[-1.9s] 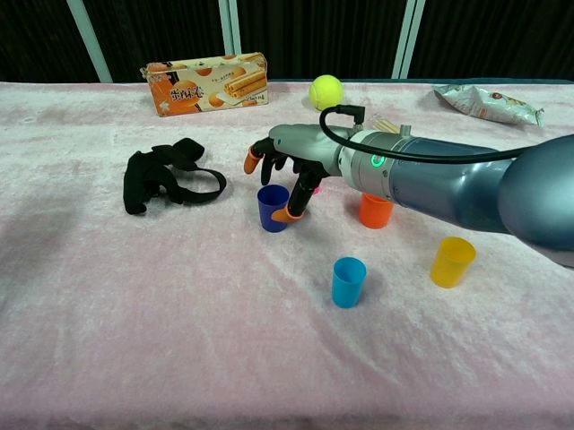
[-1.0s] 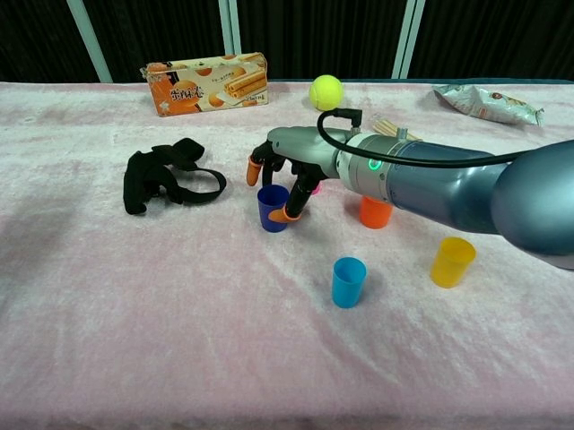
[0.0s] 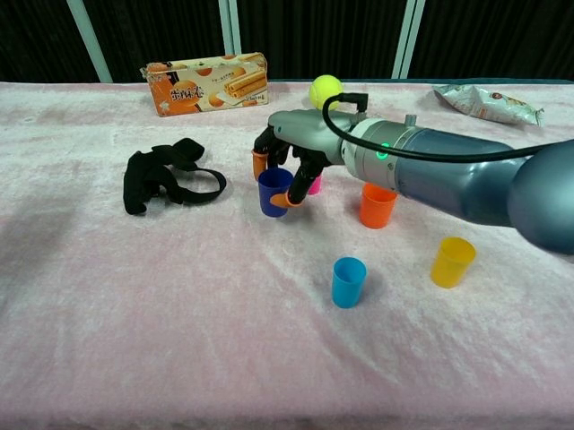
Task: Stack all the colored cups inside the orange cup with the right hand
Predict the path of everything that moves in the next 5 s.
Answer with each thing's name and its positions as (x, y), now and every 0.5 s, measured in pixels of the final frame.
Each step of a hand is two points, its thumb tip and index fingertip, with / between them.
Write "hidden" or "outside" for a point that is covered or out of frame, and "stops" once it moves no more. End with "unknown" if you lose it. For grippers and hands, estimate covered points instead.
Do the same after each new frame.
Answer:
dark blue cup: (275, 192) (338, 168) (377, 166) (387, 180) (381, 195) (378, 201) stops
yellow cup: (452, 262) (452, 262) (452, 262) (452, 262) (452, 262) (452, 262) (452, 262) (443, 251) (418, 198) (398, 170) (393, 176)
right robot hand: (272, 200)/(258, 178) (336, 176)/(320, 155) (376, 174)/(359, 153) (395, 188)/(374, 162) (431, 202)/(394, 146) (459, 241)/(414, 178) (466, 272)/(431, 225) (456, 259)/(433, 228) (430, 202)/(410, 178) (407, 171)/(389, 150) (402, 178)/(384, 159)

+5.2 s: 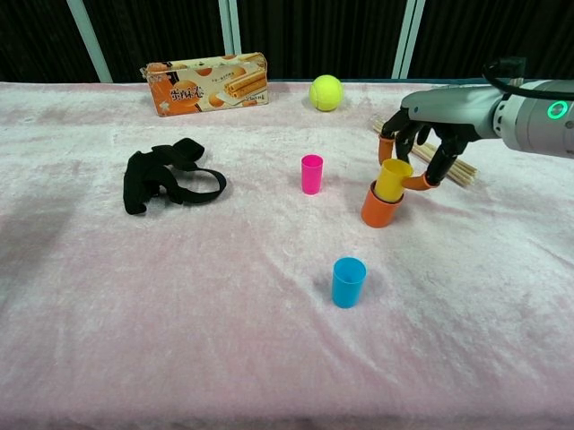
yellow cup: (393, 181) (379, 200) hidden (379, 200) stops
light blue cup: (348, 282) (348, 282) (348, 282) (348, 282) (348, 269) (358, 205) (383, 177) (392, 177) (383, 195) (380, 199) (380, 199)
right robot hand: (403, 183)/(384, 164) (390, 187)/(345, 125) (356, 297)/(302, 223) (360, 300)/(319, 247) (352, 277)/(331, 254) (362, 211)/(342, 190) (386, 180)/(368, 163) (394, 181)/(378, 165) (385, 183)/(354, 134) (356, 166)/(331, 116) (320, 171)/(302, 136)

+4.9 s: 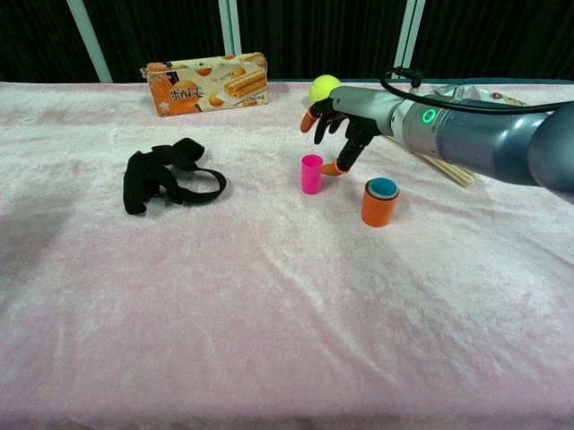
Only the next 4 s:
pink cup: (311, 174) (311, 174) (310, 176) (326, 143) (388, 155) (401, 168) (393, 175) (388, 187) (387, 202)
right robot hand: (322, 169)/(303, 131) (312, 179)/(298, 155) (309, 178)/(300, 166) (326, 144)/(316, 132) (390, 156)/(375, 143) (403, 171)/(388, 157) (395, 178)/(381, 164) (396, 187)/(371, 152) (404, 196)/(364, 128)

